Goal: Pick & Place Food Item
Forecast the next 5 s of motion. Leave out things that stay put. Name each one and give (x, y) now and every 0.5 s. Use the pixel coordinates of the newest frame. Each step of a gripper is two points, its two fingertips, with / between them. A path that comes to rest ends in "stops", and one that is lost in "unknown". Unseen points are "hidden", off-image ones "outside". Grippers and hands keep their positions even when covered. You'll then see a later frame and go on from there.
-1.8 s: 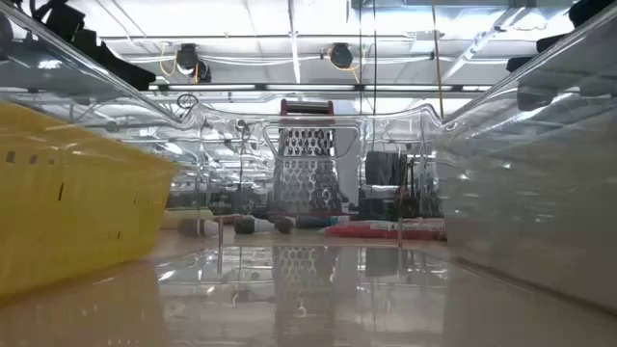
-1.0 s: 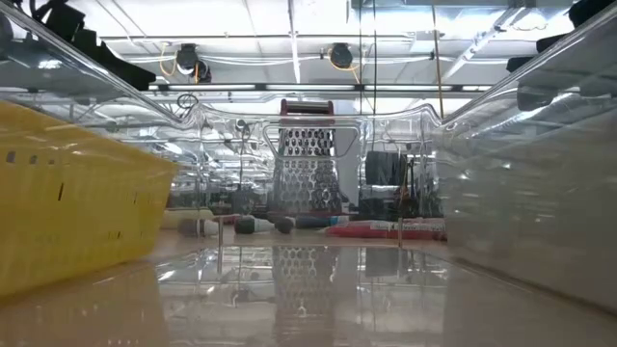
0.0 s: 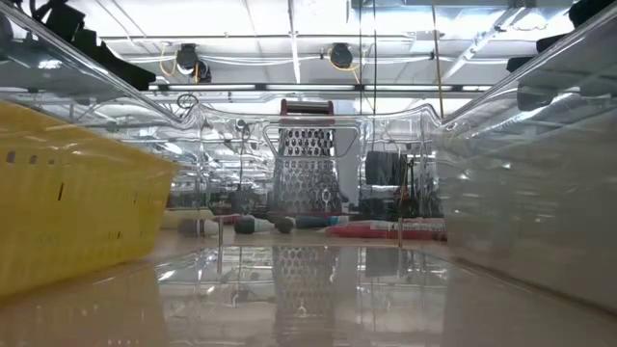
robot's right gripper: (536, 71)/(510, 84) (536, 71)/(510, 85) (536, 71)/(510, 84) (535, 10)/(509, 33) outside/(506, 19) (514, 6)/(492, 38) (497, 81)/(474, 106) (504, 168)/(501, 168) (517, 177)/(519, 180) (528, 214)/(539, 218) (512, 210)/(522, 220)

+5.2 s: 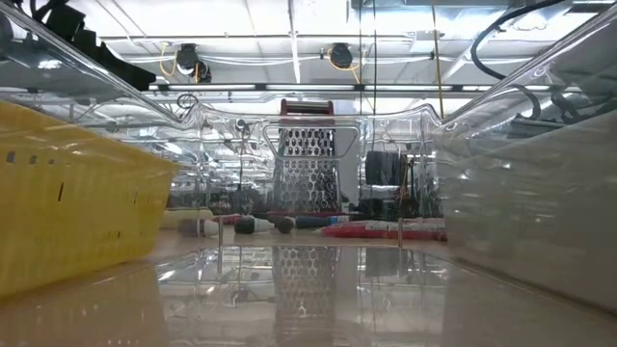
green frosted toy donut: hidden hidden hidden (479, 111) (486, 57) (480, 32) (453, 48) (429, 80) (418, 89) (414, 89) (402, 94)
robot's left gripper: (151, 87)/(157, 79) (151, 87)/(157, 79) (151, 87)/(157, 79) (151, 87)/(157, 79) (154, 70)/(153, 43) (192, 66)/(182, 32) (290, 70)/(294, 37) (374, 72)/(390, 43) (393, 71)/(412, 43) (392, 73)/(412, 46) (388, 83)/(408, 59)
robot's right gripper: (514, 210)/(523, 220) (518, 206)/(522, 215) (502, 169)/(501, 177) (475, 94)/(471, 106) (491, 28)/(477, 45) (468, 15)/(455, 31) (456, 28)/(444, 42) (428, 80)/(426, 83) (421, 81)/(420, 83) (415, 82)/(414, 84) (409, 83)/(408, 85)

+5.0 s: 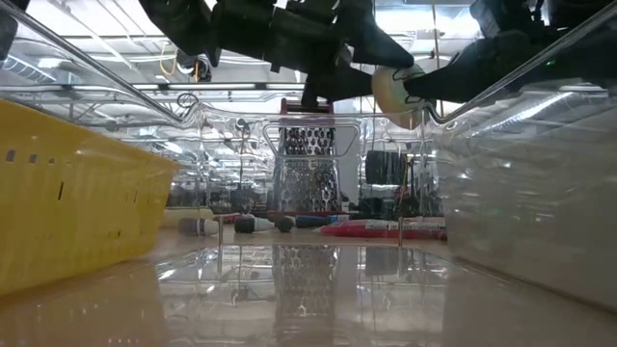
green frosted toy donut: (402, 94) (402, 93) (371, 64) (241, 27) (72, 38) (38, 69) (53, 135) (53, 196) (53, 207) (53, 207) hidden
robot's left gripper: (388, 83)/(408, 59) (394, 76)/(402, 66) (375, 58)/(378, 54) outside (88, 7)/outside (49, 55)/(39, 42) (86, 100)/(62, 67) (109, 93)/(62, 27) (167, 22)/outside (179, 141)/(194, 129) (111, 209)/(135, 202)
robot's right gripper: (409, 83)/(408, 85) (409, 81)/(408, 84) (440, 24)/(430, 41) outside/(466, 18) outside/(471, 17) outside/(471, 17) outside/(471, 17) outside/(471, 18) outside/(471, 19) outside/(471, 21) (494, 1)/(471, 27)

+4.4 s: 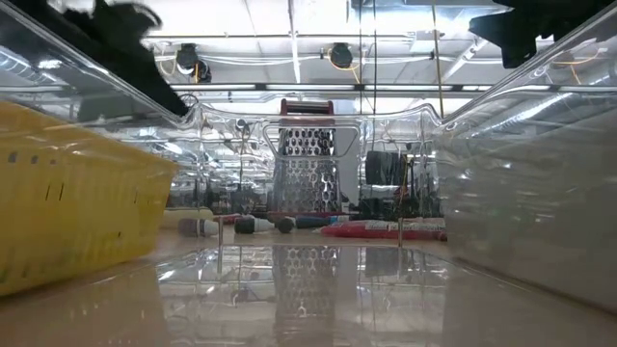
tan and teal toy food: hidden hidden hidden hidden hidden (152, 138) (158, 120) hidden hidden hidden hidden
robot's left gripper: (179, 127)/(192, 114) (124, 205)/(147, 197) (96, 218)/(121, 213) (98, 230)/(120, 228) (108, 225)/(116, 224) (150, 156)/(152, 154) (159, 125)/(161, 122) (189, 64)/(189, 59) outside outside (23, 80)/(13, 66)

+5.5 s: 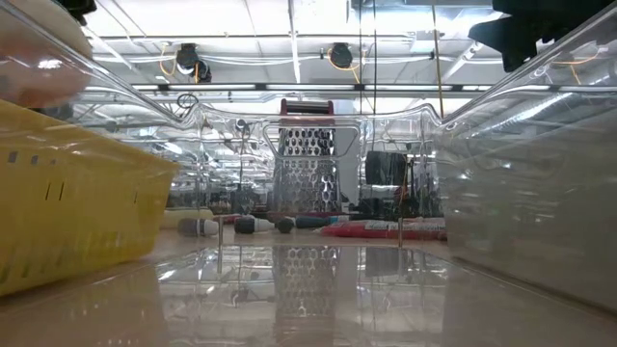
tan and teal toy food: (35, 52) (29, 60) (40, 85) (34, 127) (34, 159) (34, 174) hidden hidden hidden hidden hidden
robot's left gripper: (2, 96)/outside outside (1, 142)/outside outside (3, 179)/outside (2, 176)/outside (70, 143)/(27, 76) outside (260, 47)/(256, 32) (257, 97)/(262, 84) (191, 188)/(207, 180)
robot's right gripper: (494, 2)/(471, 28) (493, 2)/(471, 28) (493, 2)/(471, 28) (493, 0)/(471, 27) (493, 0)/(471, 27) (493, 1)/(471, 27) (493, 2)/(471, 28) (494, 3)/(472, 29) (475, 29)/(459, 43) (439, 66)/(432, 74) (430, 95)/(429, 102)

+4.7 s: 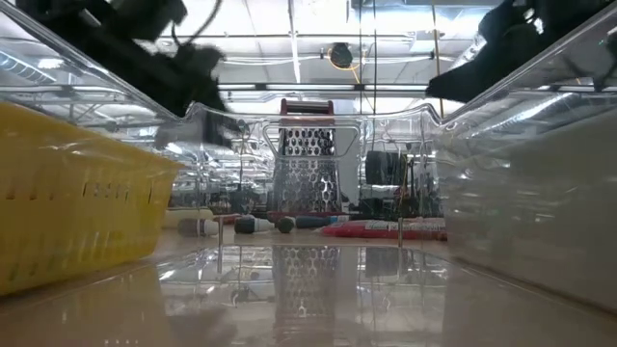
cream-colored toy food: (183, 219) (183, 219) (183, 219) (183, 219) (183, 219) (183, 219) (183, 219) (189, 219) (189, 219) (189, 219) (199, 205)
robot's left gripper: (233, 147)/(243, 135) (178, 195)/(196, 189) (164, 201)/(181, 198) (170, 198)/(187, 195) (170, 200)/(187, 196) (152, 207)/(182, 201) (151, 220)/(183, 216) (171, 216)/(193, 211) (175, 215)/(189, 212) (178, 214)/(186, 213) (197, 193)/(198, 193)
robot's right gripper: (433, 79)/(428, 87) (433, 105)/(432, 114) (441, 110)/(440, 122) (444, 120)/(442, 131) (446, 129)/(444, 139) (444, 121)/(442, 131) stops

